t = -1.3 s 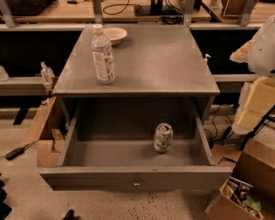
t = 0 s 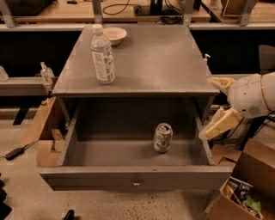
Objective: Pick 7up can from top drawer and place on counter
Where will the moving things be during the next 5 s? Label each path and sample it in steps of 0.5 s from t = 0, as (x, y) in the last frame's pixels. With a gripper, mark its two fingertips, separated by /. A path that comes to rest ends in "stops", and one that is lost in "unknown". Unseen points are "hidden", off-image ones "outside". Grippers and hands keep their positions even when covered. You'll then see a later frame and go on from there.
7up can: (163, 138) (163, 138) (163, 138) (163, 138) (163, 138) (163, 138) (162, 139) (161, 139) (157, 139) (156, 122) (159, 93)
robot gripper: (208, 80)/(200, 136) (201, 80)/(192, 135) (194, 85)/(184, 136) (188, 92)/(179, 140) (181, 98)/(174, 144) (177, 102)/(172, 147) (170, 111)/(166, 148) (162, 123)/(158, 147) (155, 126)/(153, 147) (153, 109)/(150, 128) (153, 79)/(151, 96)

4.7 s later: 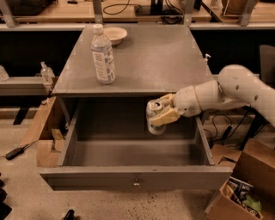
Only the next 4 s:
7up can: (156, 117) (160, 81) (164, 52) (168, 27) (169, 25) (168, 36) (168, 47) stops
robot gripper: (152, 103)/(150, 122) (154, 67)/(152, 84) (157, 39)/(155, 54) (159, 15)/(157, 27) (161, 15)/(158, 25) (161, 26)/(158, 35) (162, 38)/(159, 45) stops

